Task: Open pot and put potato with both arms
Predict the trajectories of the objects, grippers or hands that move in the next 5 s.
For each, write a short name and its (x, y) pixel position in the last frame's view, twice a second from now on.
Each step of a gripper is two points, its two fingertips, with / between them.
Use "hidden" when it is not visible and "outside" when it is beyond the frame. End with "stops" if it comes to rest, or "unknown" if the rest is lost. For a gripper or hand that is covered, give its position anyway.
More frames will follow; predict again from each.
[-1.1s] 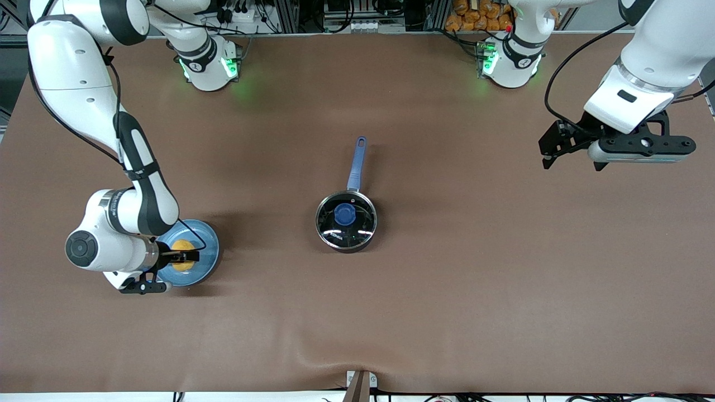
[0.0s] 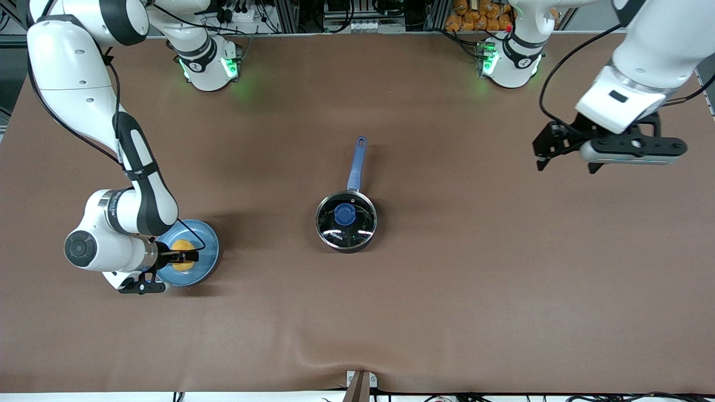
yellow potato: (183, 256) (183, 256) (183, 256) (183, 256) (183, 256) (180, 259) (177, 262) (178, 263) (179, 266) (188, 267) (200, 265)
robot's left gripper: (540, 168)/(587, 170) (460, 165)/(503, 174) (424, 181)/(463, 188) (382, 190)/(418, 194) (349, 205)/(381, 206) (337, 204)/(368, 203) (334, 211)/(364, 210) (326, 211)/(358, 211) (326, 212)/(357, 212) (333, 216)/(362, 218) (333, 218)/(352, 218)
robot's right gripper: (167, 259)/(195, 258) (167, 259)/(195, 258) (167, 259)/(195, 258) (167, 259)/(195, 258) (173, 259)/(193, 259) (175, 260)/(191, 260) (171, 267)/(187, 266) (173, 268)/(189, 267) (172, 271)/(189, 270) (180, 272)/(197, 271) (194, 270)/(211, 270)

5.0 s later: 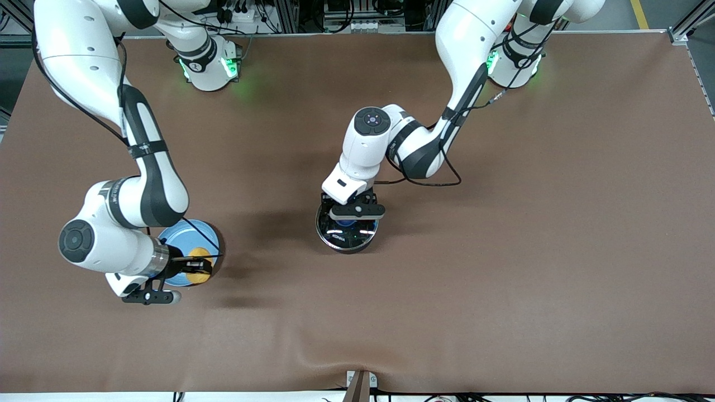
glass lid with blue knob: (347, 221) (377, 214) (453, 207) (489, 206) (493, 212) (495, 216) (490, 216) stops
yellow potato: (198, 266) (236, 256) (297, 235) (334, 227) (345, 229) (347, 230) (344, 231) stops
robot's left gripper: (333, 218)/(352, 218) (359, 208)/(380, 208) (443, 206)/(466, 209) (477, 201)/(498, 204) (483, 207)/(502, 211) (485, 209)/(503, 214) (480, 208)/(509, 215) (485, 215)/(518, 222) (509, 193)/(549, 201) (541, 162)/(588, 166) (559, 152)/(608, 157)
robot's right gripper: (193, 270)/(209, 270) (230, 261)/(247, 262) (296, 234)/(314, 235) (329, 221)/(346, 222) (336, 226)/(352, 227) (341, 227)/(356, 228) (340, 229)/(356, 230) (329, 231)/(358, 233) (311, 227)/(343, 230) (237, 224)/(273, 231) (142, 218)/(182, 223)

